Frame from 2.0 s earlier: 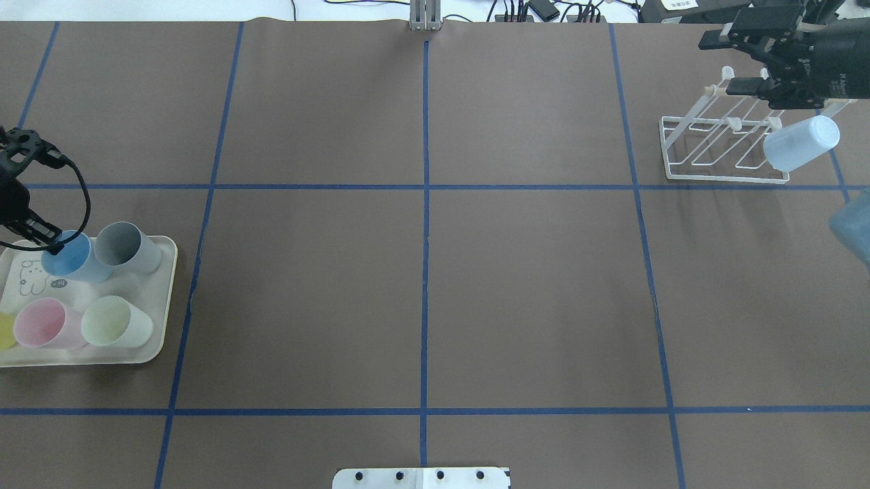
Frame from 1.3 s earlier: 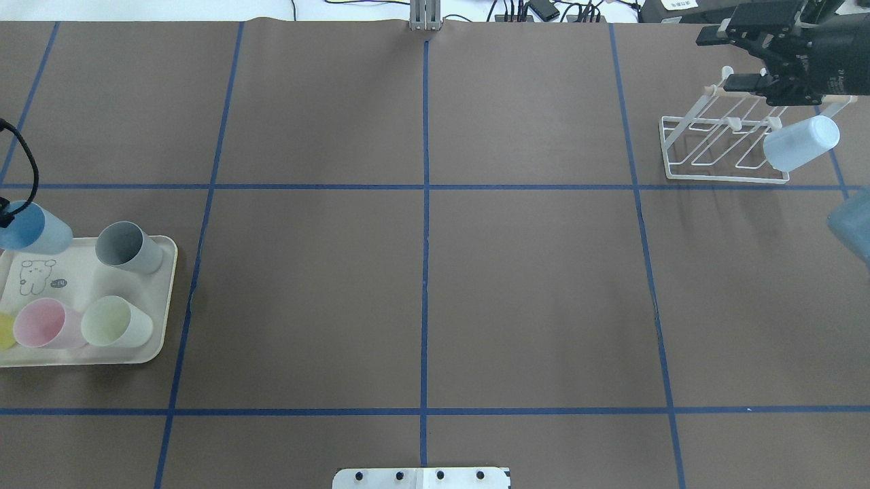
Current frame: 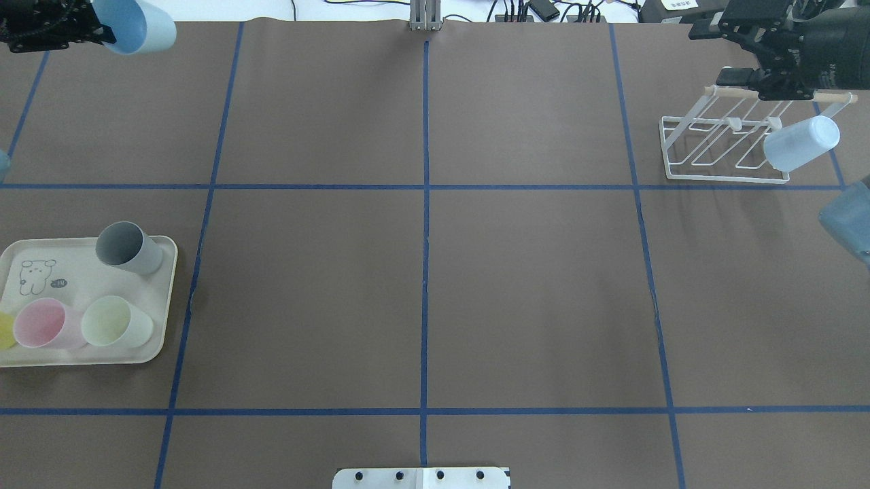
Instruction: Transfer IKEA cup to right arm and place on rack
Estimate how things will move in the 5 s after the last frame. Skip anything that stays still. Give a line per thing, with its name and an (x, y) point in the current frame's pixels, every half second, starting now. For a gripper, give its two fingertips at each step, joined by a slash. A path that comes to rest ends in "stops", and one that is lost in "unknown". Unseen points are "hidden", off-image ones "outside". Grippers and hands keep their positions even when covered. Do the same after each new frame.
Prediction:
light blue cup: (135, 26) (232, 52) (262, 62) (282, 70) (321, 79) (363, 87) (406, 96) (425, 107) (433, 114) stops
robot's left gripper: (110, 38)/(112, 37) (217, 77)/(217, 75) (250, 89)/(250, 88) (268, 101)/(268, 99) (344, 122)/(343, 121) (384, 123)/(383, 121) (404, 130)/(403, 128) (424, 145)/(423, 143) (432, 149)/(431, 148) stops
robot's right gripper: (690, 33)/(715, 75) (624, 18)/(649, 65) (525, 23)/(543, 81) (464, 52)/(481, 108) (451, 55)/(469, 111) (448, 47)/(464, 106) (443, 51)/(459, 110) (437, 59)/(454, 116) stops

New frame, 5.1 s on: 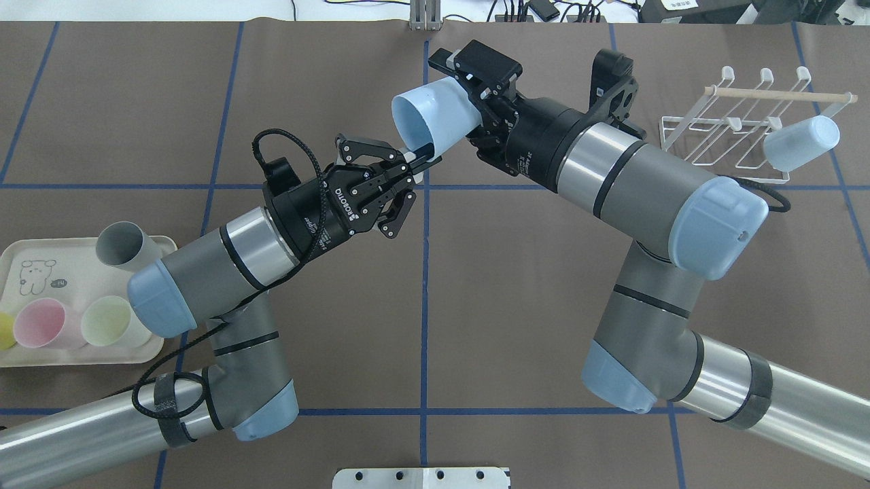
light blue cup: (438, 115) (437, 111) (473, 68) (515, 23) (631, 16) (744, 23) (777, 28) (810, 33) (837, 38) (824, 51) (816, 65)
robot's left gripper: (437, 152)/(436, 150) (439, 160)/(432, 142) (437, 183)/(413, 124) (425, 176)/(400, 111) (386, 158)/(371, 93) (298, 151)/(292, 94) (262, 152)/(259, 98) (256, 157)/(254, 104) stops
robot's right gripper: (435, 59)/(451, 116) (434, 66)/(445, 106) (444, 50)/(454, 90) outside/(526, 11) outside outside/(766, 2) (827, 12)/(865, 12) outside outside (813, 17)/(854, 16) (805, 31)/(846, 29)

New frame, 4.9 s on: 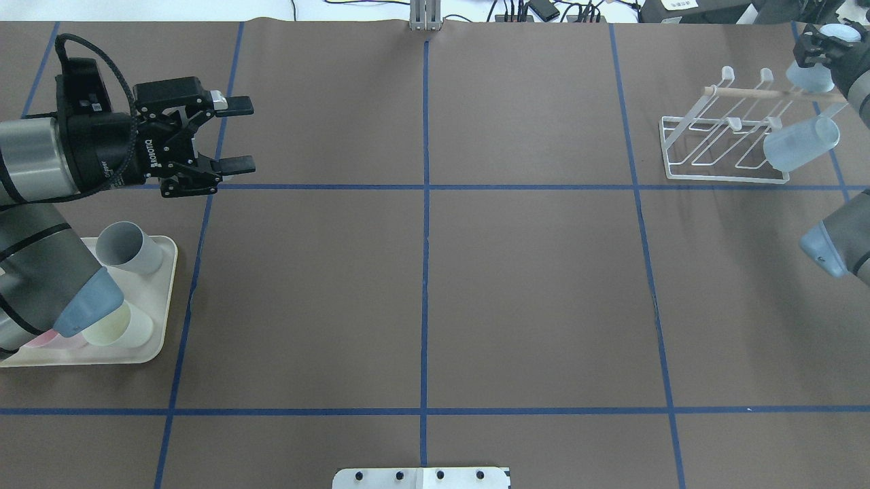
light blue cup: (817, 64) (809, 70) (800, 78) (790, 86) stops
robot's left gripper: (255, 161)/(253, 108) (256, 161)/(254, 108) (255, 160)/(253, 108) (208, 139)/(217, 94) (103, 122)/(121, 96) (75, 109)/(106, 95) (17, 90)/(72, 99) (12, 163)/(61, 185) (65, 213)/(105, 236) (84, 230)/(120, 253) (99, 237)/(120, 251)
robot's right gripper: (806, 30)/(847, 28) (799, 35)/(846, 33) (791, 35)/(848, 30) outside outside outside outside/(777, 18) outside/(757, 29) (713, 1)/(743, 34) (706, 3)/(737, 36) (700, 8)/(730, 40)

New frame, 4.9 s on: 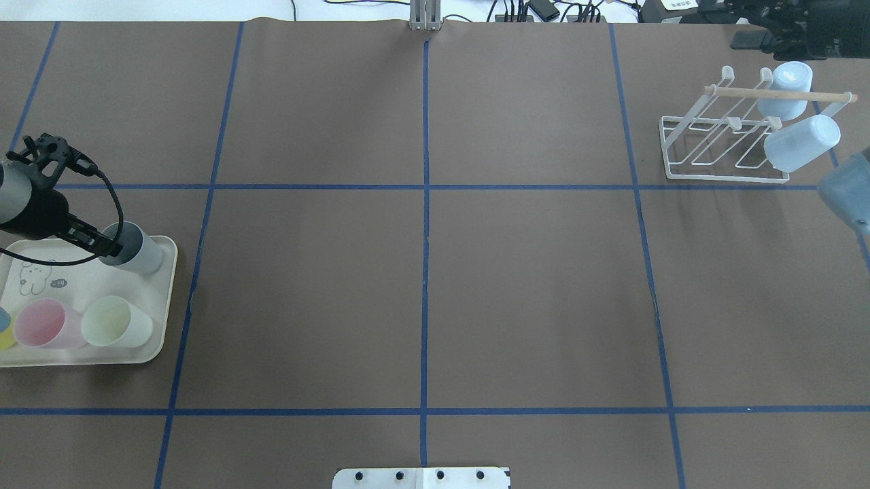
grey cup: (130, 249) (130, 249) (130, 250) (106, 227) (90, 142) (163, 52) (227, 38) (290, 24) (326, 12) (369, 19) (405, 29)
robot's left gripper: (97, 237)/(120, 251) (105, 237)/(123, 248) (112, 240)/(119, 244) (84, 220)/(85, 221) (63, 136)/(64, 136) (144, 59)/(145, 59) (234, 54)/(235, 53) (284, 48)/(283, 47) (316, 27)/(315, 25) (373, 45)/(373, 43) (408, 64)/(408, 62)
robot's right gripper: (700, 7)/(730, 39) (698, 8)/(728, 40) (694, 2)/(724, 35) (693, 1)/(724, 34) (689, 7)/(719, 39) (667, 19)/(696, 54) outside/(654, 46) outside/(567, 40) outside/(491, 68) (471, 12)/(480, 78) (463, 9)/(473, 75)

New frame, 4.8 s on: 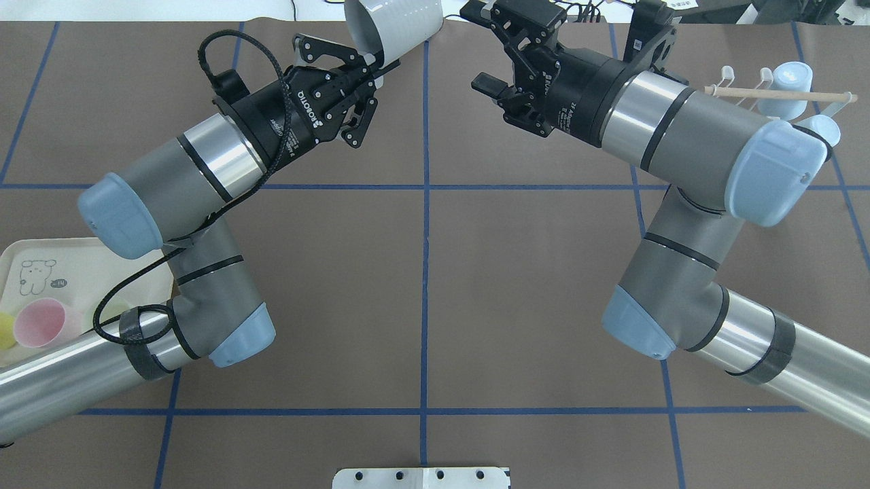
grey cup: (394, 23) (421, 38) (436, 47) (444, 57) (449, 63) (451, 66) (453, 70) (455, 72) (460, 71) (516, 46) (573, 22)
robot's left gripper: (395, 56)/(395, 54) (423, 74)/(422, 72) (437, 82)/(437, 80) (448, 90)/(448, 89) (452, 96)/(452, 94) (455, 100)/(454, 98) (456, 103)/(455, 102) (457, 106)/(457, 104) (462, 115)/(457, 96) (462, 137)/(443, 74) (455, 136)/(436, 67)
robot's right gripper: (466, 11)/(475, 77) (461, 9)/(471, 75) (457, 16)/(468, 81) (457, 17)/(467, 81) (457, 18)/(467, 82) (457, 18)/(466, 82) (457, 18)/(466, 81) (457, 19)/(465, 80) (451, 24)/(457, 70) (454, 20)/(460, 66) outside/(506, 21)

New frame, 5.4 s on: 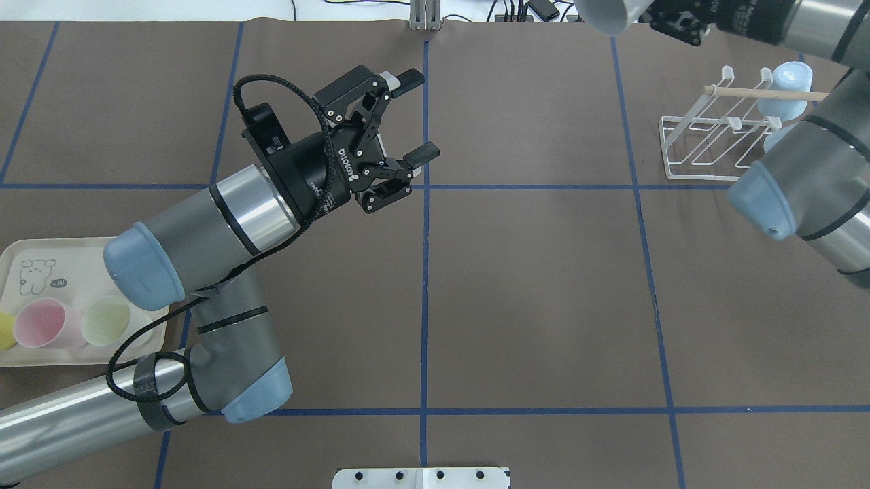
grey cup: (616, 3) (751, 25) (853, 63) (841, 96) (821, 104) (800, 112) (792, 116) (789, 119) (786, 121) (776, 131) (767, 141)
robot's left gripper: (435, 143)/(421, 77) (383, 143)/(388, 87) (313, 150)/(323, 103) (289, 155)/(300, 114) stops
robot's right gripper: outside outside/(764, 10) (856, 22)/outside (832, 63)/outside (793, 93)/(835, 95) (779, 94)/(821, 93) (769, 93)/(811, 91) (769, 96)/(811, 94) (768, 98)/(809, 96) (765, 103)/(817, 102) (756, 96)/(814, 94)

